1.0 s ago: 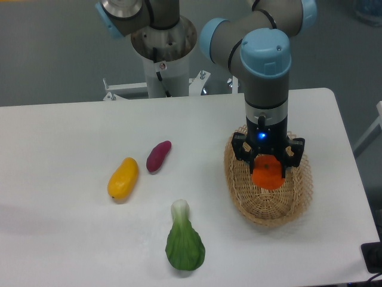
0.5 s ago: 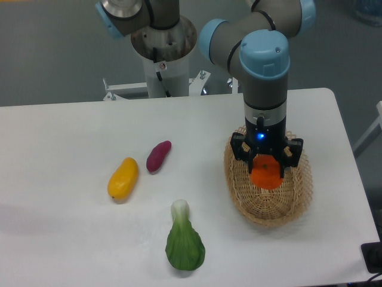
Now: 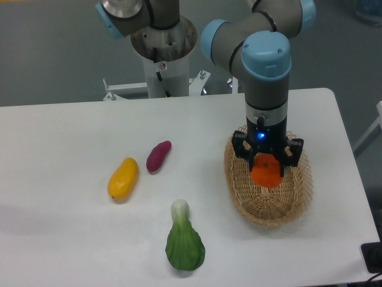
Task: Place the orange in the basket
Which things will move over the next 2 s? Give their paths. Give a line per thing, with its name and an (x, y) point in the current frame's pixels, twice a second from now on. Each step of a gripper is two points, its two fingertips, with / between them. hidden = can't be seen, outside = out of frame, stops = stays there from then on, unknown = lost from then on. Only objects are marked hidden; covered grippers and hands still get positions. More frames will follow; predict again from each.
orange: (267, 171) (266, 160) (255, 157) (254, 156) (254, 160)
gripper: (279, 174)/(254, 169) (281, 161)/(259, 153) (267, 160)/(248, 152) (264, 160)/(243, 150) (273, 160)/(243, 148)

